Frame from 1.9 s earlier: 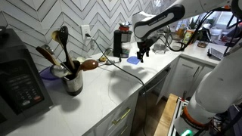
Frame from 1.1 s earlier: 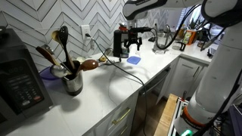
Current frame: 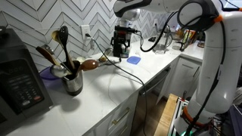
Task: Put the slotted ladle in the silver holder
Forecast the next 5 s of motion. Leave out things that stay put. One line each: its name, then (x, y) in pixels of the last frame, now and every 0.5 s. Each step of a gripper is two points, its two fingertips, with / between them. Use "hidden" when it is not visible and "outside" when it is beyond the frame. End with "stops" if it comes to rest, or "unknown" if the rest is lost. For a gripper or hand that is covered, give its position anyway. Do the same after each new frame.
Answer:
slotted ladle with wooden handle: (104, 64) (104, 64) (104, 64) (104, 64) (104, 64) (103, 64) (103, 64) (103, 61) (103, 57) (107, 52) (111, 45)
gripper: (125, 52)/(114, 51) (122, 54)/(112, 52) (117, 57)/(108, 54) (115, 57)/(106, 53) (109, 61)/(101, 57) (106, 65)/(101, 63) (103, 66)/(100, 64) (103, 65)/(101, 64) (104, 59)/(102, 58) (112, 50)/(111, 49) (116, 38)/(115, 38)

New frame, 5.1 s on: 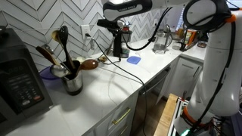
slotted ladle with wooden handle: (111, 45) (117, 30) (122, 22) (123, 22) (110, 17) (92, 11) (75, 5) (62, 10) (55, 25) (50, 27) (46, 27)
gripper: (116, 36)/(114, 36) (120, 22)/(118, 21) (124, 14)/(121, 14) (125, 15)/(123, 16) (123, 14)/(120, 14) outside outside (60, 1)/(57, 1) (55, 22)/(52, 22) (53, 25)/(50, 26) (42, 23)/(40, 24)

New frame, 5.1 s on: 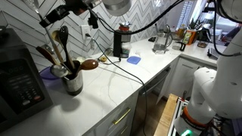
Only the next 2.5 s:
slotted ladle with wooden handle: (45, 27) (60, 29) (61, 32) (62, 38) (64, 48) (66, 55)
gripper: (44, 24)/(42, 25) (59, 26)/(58, 27) (59, 27)/(58, 28) (60, 34)/(59, 35) (64, 46)/(63, 47) (65, 57)/(65, 58)

